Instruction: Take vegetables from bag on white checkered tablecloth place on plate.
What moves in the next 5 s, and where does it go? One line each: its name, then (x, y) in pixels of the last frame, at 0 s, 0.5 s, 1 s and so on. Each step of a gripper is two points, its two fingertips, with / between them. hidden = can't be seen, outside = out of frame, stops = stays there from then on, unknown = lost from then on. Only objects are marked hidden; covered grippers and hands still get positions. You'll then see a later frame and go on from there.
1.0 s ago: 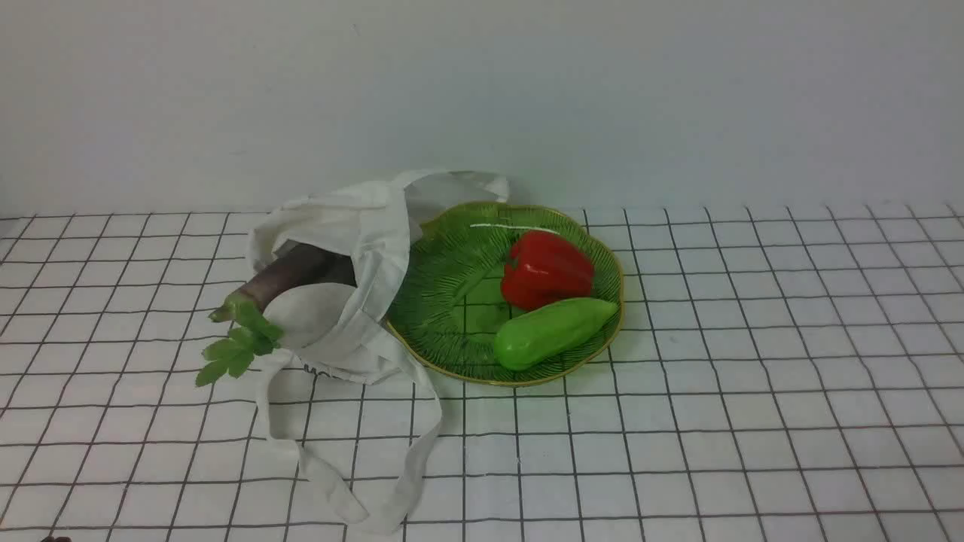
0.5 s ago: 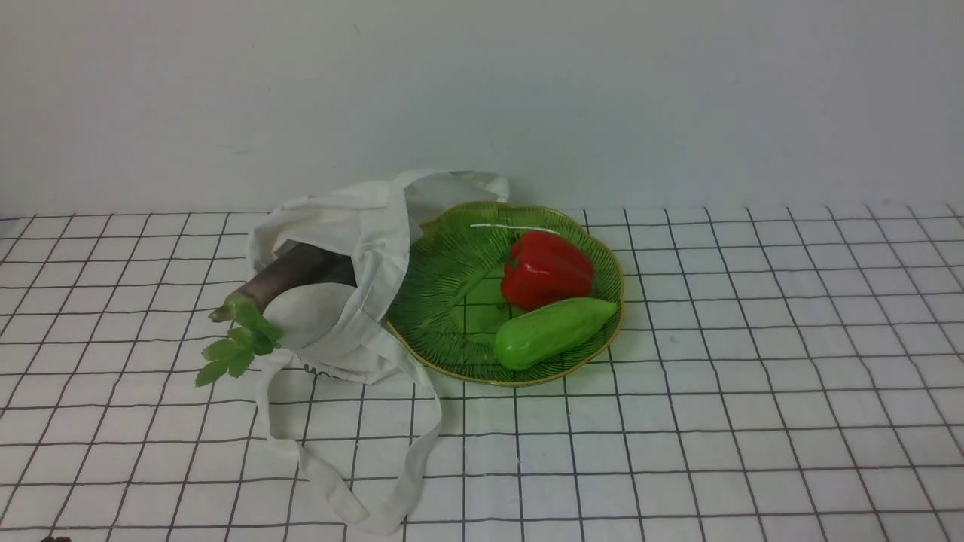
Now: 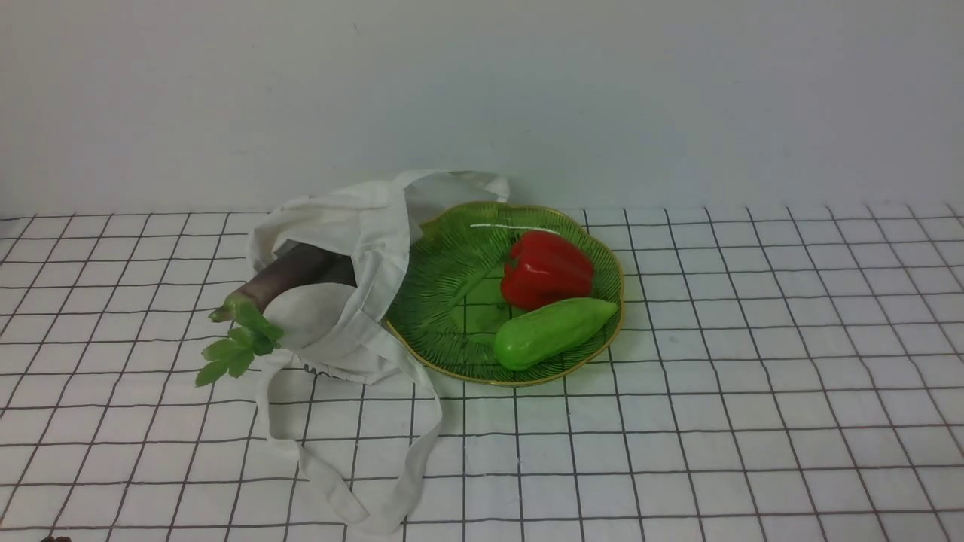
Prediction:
white radish with green leaves: (298, 321) (298, 321) (298, 321) (298, 321) (298, 321) (291, 315) (272, 300) (328, 283) (434, 265) (470, 294) (467, 303)
red bell pepper: (547, 271) (547, 271) (547, 271) (547, 271) (547, 271) (547, 271) (547, 271) (547, 271) (547, 271) (550, 239) (545, 250)
robot's left gripper: outside outside (93, 474)/(93, 474) (196, 448)/(196, 448) (274, 264)/(284, 264) (267, 307)/(326, 314) (249, 319)/(294, 329) (183, 237)/(236, 250) (379, 241)/(427, 253) (456, 294)/(500, 299) (440, 239)/(506, 245)

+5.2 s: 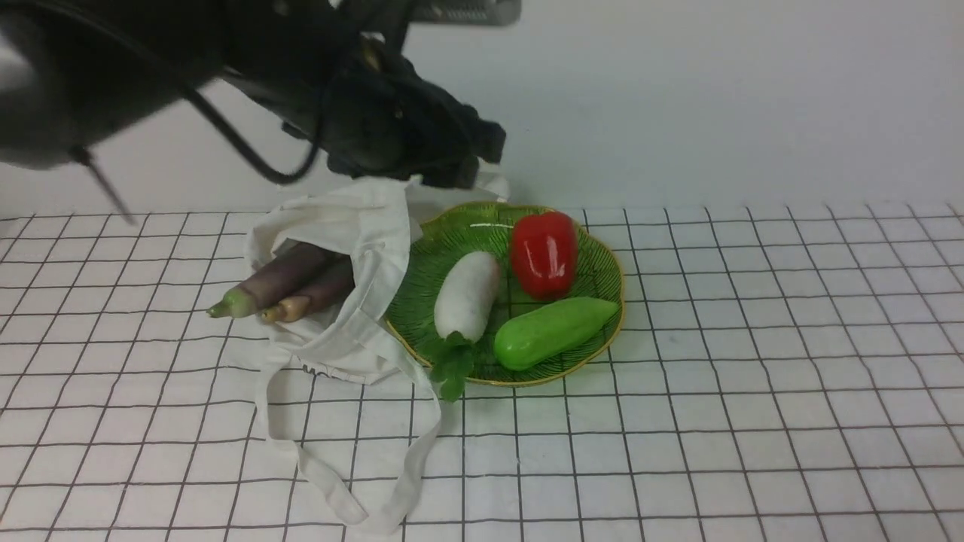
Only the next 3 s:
robot's left gripper: (420, 168)/(473, 175) (102, 275)/(102, 275) (94, 447)/(94, 447) (121, 525)/(121, 525) outside outside outside

